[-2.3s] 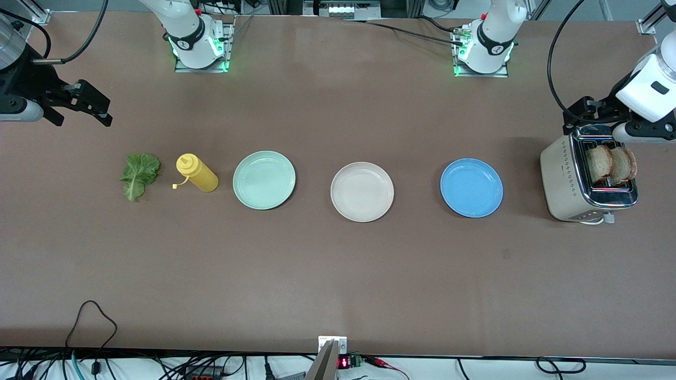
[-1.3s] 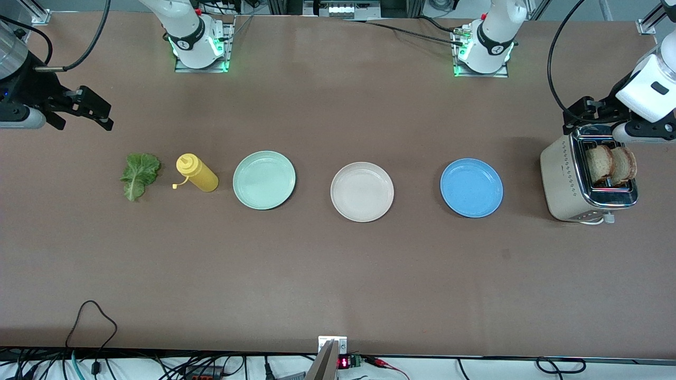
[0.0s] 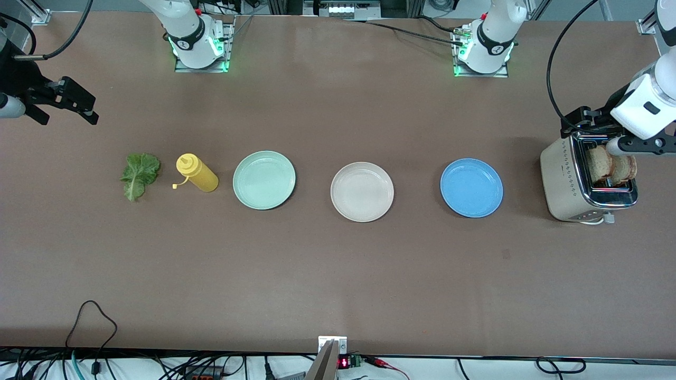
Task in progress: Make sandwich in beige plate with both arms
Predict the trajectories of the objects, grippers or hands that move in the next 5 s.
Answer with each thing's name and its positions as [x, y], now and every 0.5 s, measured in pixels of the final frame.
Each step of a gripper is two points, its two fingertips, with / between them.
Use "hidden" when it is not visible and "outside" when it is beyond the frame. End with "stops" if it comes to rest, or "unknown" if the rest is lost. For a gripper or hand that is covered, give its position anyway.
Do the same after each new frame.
bread slice: [595, 166] [595, 166] [595, 166] [595, 166] [595, 166] [595, 166] [595, 166] [597, 165] [608, 161] [624, 156] [543, 160]
robot's left gripper: [564, 134]/[606, 135] [581, 157]/[622, 155] [607, 167]/[644, 168] [600, 175]/[634, 176] [593, 171]/[626, 173] [589, 164]/[615, 166] [592, 162]/[609, 163] [602, 162]/[605, 162] [620, 152]/[624, 152] [638, 144]/[642, 145] [563, 153]/[566, 154]

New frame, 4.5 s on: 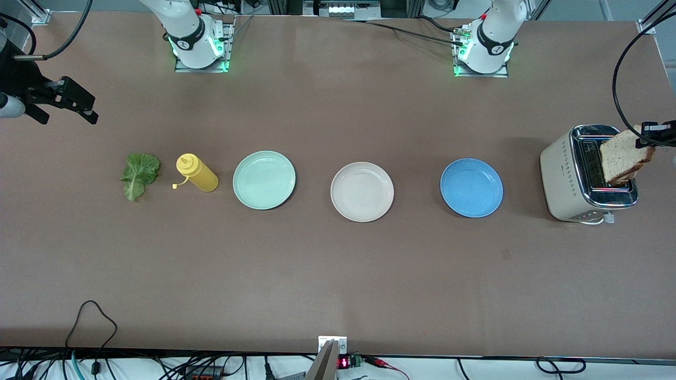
bread slice: [624, 156] [543, 160] [462, 179] [409, 191] [386, 190] [365, 189] stops
robot's left gripper: [638, 145]/[642, 145] [561, 153]/[564, 154] [467, 167]/[469, 168] [405, 196]/[406, 197] [385, 193]/[386, 194] [376, 186]/[377, 187] [374, 185]/[375, 186] [374, 185]/[377, 189] [387, 180]/[400, 193] [415, 179]/[437, 194] [461, 180]/[490, 196]
robot's right gripper: [48, 121]/[94, 121] [48, 121]/[94, 121] [48, 121]/[94, 121] [49, 121]/[94, 121] [51, 124]/[96, 125] [52, 126]/[96, 127] [52, 126]/[96, 126] [52, 125]/[96, 126] [56, 129]/[100, 121] [77, 141]/[106, 120] [99, 151]/[115, 123]

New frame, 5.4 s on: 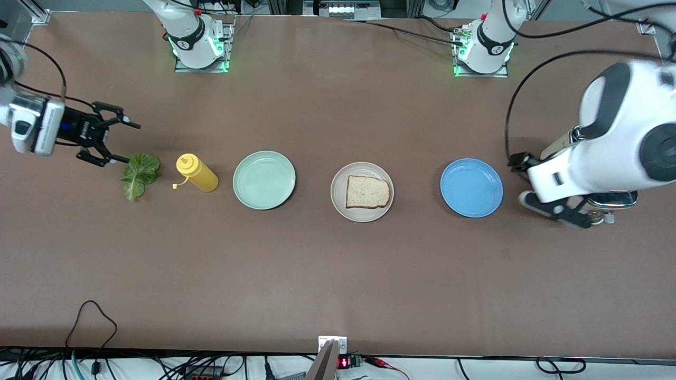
yellow mustard bottle: [198, 173] [198, 173] [198, 173] [198, 173] [198, 176] [199, 179] [204, 188] [217, 199] [240, 198] [262, 197] [285, 192]
robot's left gripper: [514, 168]/[551, 183] [567, 151]/[613, 158] [567, 141]/[608, 140] [570, 128]/[613, 129] stops
robot's right gripper: [130, 160]/[140, 129] [164, 181]/[173, 152] [184, 185]/[193, 159] [194, 190]/[204, 163] [198, 189]/[207, 164] [207, 185]/[212, 170] [212, 202]/[217, 188] [226, 215]/[232, 202] [251, 217]/[257, 203] [267, 214]/[273, 201] [288, 205]/[294, 194]

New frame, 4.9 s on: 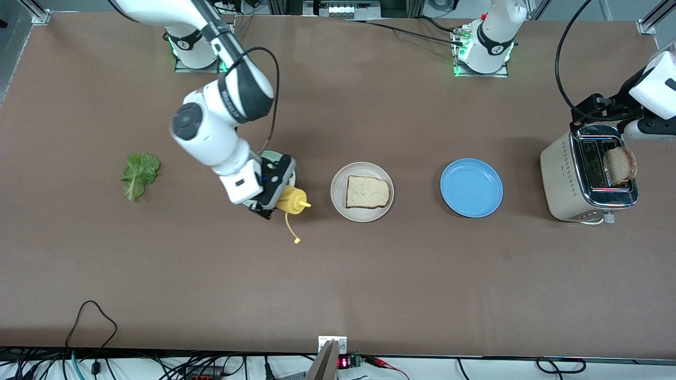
yellow mustard bottle: [279, 196] [301, 181] [320, 181] [322, 177] [322, 177] [324, 179] [323, 181] [302, 186] [266, 198] [220, 202] [184, 194]
robot's right gripper: [282, 209]/[288, 197] [303, 194]/[308, 183] [322, 196]/[325, 185] [321, 192]/[322, 182] [320, 191]/[320, 182] [321, 193]/[322, 184] [321, 196]/[323, 186] [301, 202]/[306, 190] [260, 211]/[268, 197] [224, 215]/[229, 199] [193, 207]/[196, 191]

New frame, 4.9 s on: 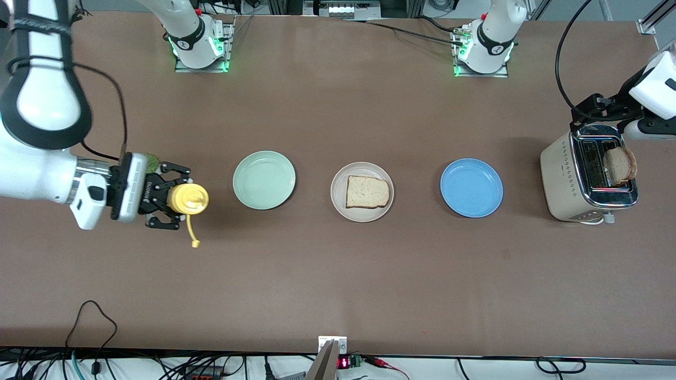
yellow mustard bottle: [189, 198] [171, 184] [187, 173] [196, 173] stops
robot's right gripper: [199, 210]/[203, 194] [187, 195]/[190, 181] [200, 181]/[202, 168] [208, 179]/[210, 167] [206, 184]/[209, 162] [193, 187]/[199, 160] [169, 181]/[174, 153] [133, 179]/[138, 150] [100, 176]/[112, 150] [90, 179]/[111, 164] [93, 181]/[120, 178]

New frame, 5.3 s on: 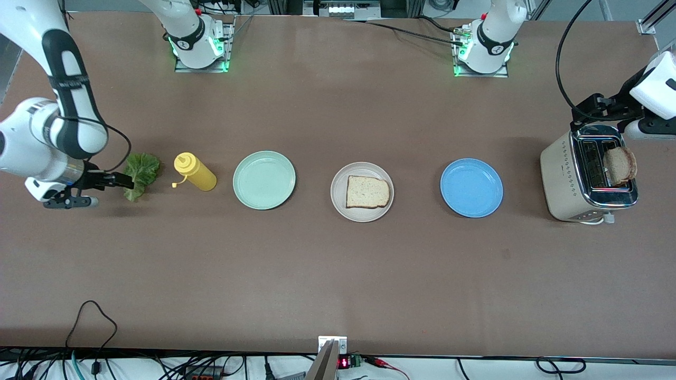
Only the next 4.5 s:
green lettuce leaf: [139, 174] [139, 174] [144, 175] [135, 178] [138, 179] [154, 177] [174, 176] [228, 183] [283, 189] [331, 195]
robot's right gripper: [102, 187]/[129, 186] [113, 191]/[136, 190] [124, 192]/[132, 191] [122, 197]/[123, 197] [95, 197]/[97, 197] [117, 191]/[119, 190] [188, 181]/[189, 180] [275, 184]/[276, 182] [326, 194]/[326, 193] [353, 203]/[353, 201]

